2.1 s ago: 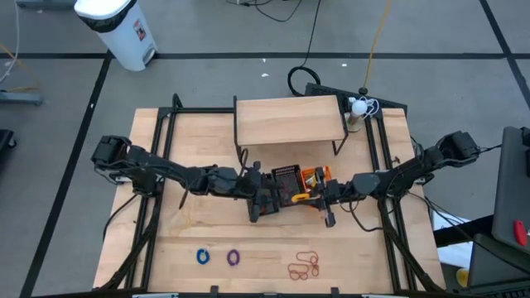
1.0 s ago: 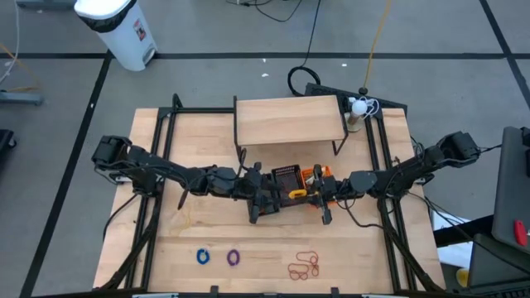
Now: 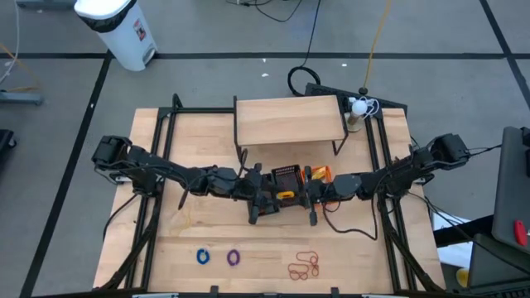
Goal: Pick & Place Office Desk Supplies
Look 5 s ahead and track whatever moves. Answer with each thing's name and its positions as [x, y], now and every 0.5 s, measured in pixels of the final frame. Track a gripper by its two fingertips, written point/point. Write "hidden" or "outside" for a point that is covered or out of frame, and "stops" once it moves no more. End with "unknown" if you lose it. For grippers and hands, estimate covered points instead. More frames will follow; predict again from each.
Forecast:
yellow coiled hair tie: [285, 195] [286, 193] [285, 191] [281, 192] [267, 195] [261, 195] [258, 193] stops
robot's left gripper: [284, 191]/[284, 201] [283, 187]/[284, 195] [282, 190]/[283, 191] [281, 189]/[281, 189] [265, 192]/[265, 193] [257, 184]/[257, 185] [257, 184]/[258, 188] [252, 186]/[255, 197] [204, 183]/[210, 193] [191, 189]/[197, 198] [197, 189]/[201, 195]
robot's right gripper: [283, 197]/[283, 196] [282, 196]/[282, 195] [283, 200]/[283, 196] [284, 204]/[283, 192] [288, 202]/[288, 186] stops

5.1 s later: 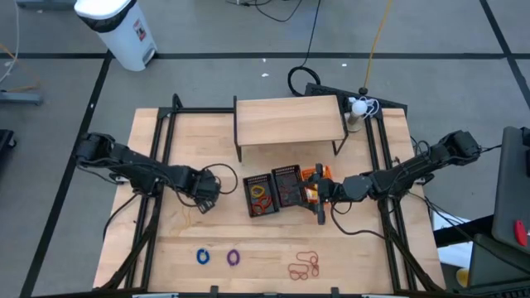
robot's left gripper: [197, 189]/[201, 195] [203, 192]/[203, 193] [200, 197]/[200, 197] [206, 195]/[206, 195] [207, 191]/[210, 194] [206, 189]/[211, 197] [205, 192]/[210, 199] [202, 186]/[207, 193] [201, 187]/[206, 194] [201, 188]/[206, 195] [206, 189]/[211, 196]

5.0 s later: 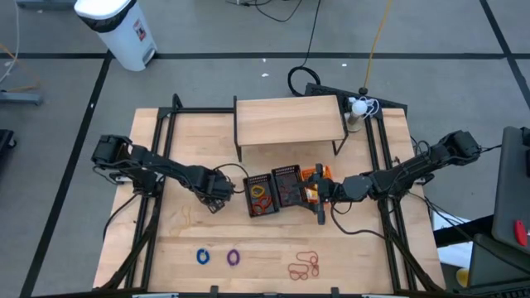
tan rubber band: hidden hidden hidden [250, 199] [257, 199] [268, 198] [280, 197] [292, 196] [299, 196] [300, 195] [298, 191]
robot's left gripper: [206, 189]/[211, 196] [211, 194]/[211, 194] [212, 193]/[212, 193] [225, 192]/[225, 192] [246, 189]/[246, 189] [278, 192]/[278, 192] [293, 196]/[293, 196] [294, 196]/[294, 196] [285, 195]/[285, 196] [271, 185]/[270, 191] [245, 166]/[249, 172]
robot's right gripper: [292, 201]/[292, 186] [292, 201]/[292, 186] [292, 201]/[292, 186] [292, 201]/[292, 186] [291, 200]/[292, 185] [292, 202]/[291, 186] [292, 202]/[291, 186] [291, 191]/[291, 188] [294, 190]/[294, 190] [297, 189]/[297, 189] [296, 182]/[296, 182]

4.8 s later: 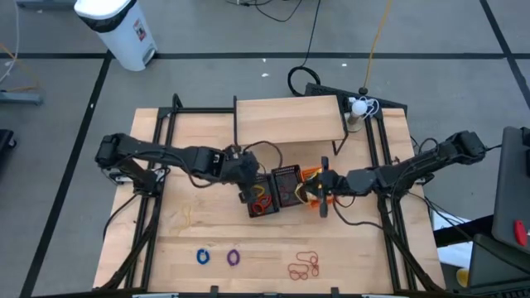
tan rubber band: [300, 193] [296, 187] [290, 186] [284, 185] [279, 185] stops
robot's left gripper: [253, 171]/[255, 178] [243, 166]/[247, 173] [246, 169]/[250, 176] [246, 171]/[250, 177] [253, 190]/[255, 197] [261, 213]/[262, 220] [259, 224]/[259, 231] [259, 224]/[259, 231] [259, 224]/[259, 231] [258, 226]/[259, 233] [257, 237]/[258, 244]
robot's right gripper: [296, 185]/[296, 185] [294, 179]/[294, 179] [289, 179]/[289, 178] [287, 184]/[289, 178] [297, 208]/[298, 200] [314, 249]/[311, 238] [308, 256]/[305, 246] [309, 253]/[306, 245] [309, 259]/[306, 251] [313, 256]/[311, 248] [314, 250]/[313, 242]

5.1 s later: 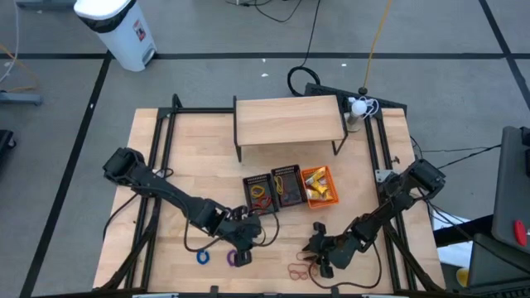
robot's right gripper: [313, 248]/[313, 241] [312, 242]/[312, 241] [308, 241]/[308, 241] [302, 244]/[302, 244] [312, 259]/[311, 256] [308, 255]/[307, 244] [305, 252]/[304, 241] [307, 249]/[306, 240] [309, 244]/[309, 236] [310, 241]/[310, 240] [307, 242]/[307, 242]

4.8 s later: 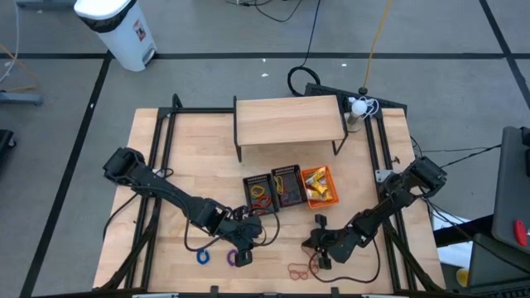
red rubber band: [311, 258] [309, 247] [304, 233] [305, 215] [298, 191] [292, 186] stops
robot's left gripper: [258, 238]/[259, 245] [258, 238]/[259, 245] [258, 238]/[259, 245] [260, 234]/[261, 242] [268, 232]/[270, 239] [270, 243]/[270, 251] stops
robot's right gripper: [309, 241]/[309, 241] [305, 239]/[305, 239] [308, 225]/[308, 225] [300, 203]/[300, 203] [293, 177]/[293, 177] [292, 173]/[292, 173] [291, 178]/[292, 176] [290, 184]/[294, 171] [290, 176]/[296, 164] [290, 181]/[295, 173] [292, 179]/[297, 172]

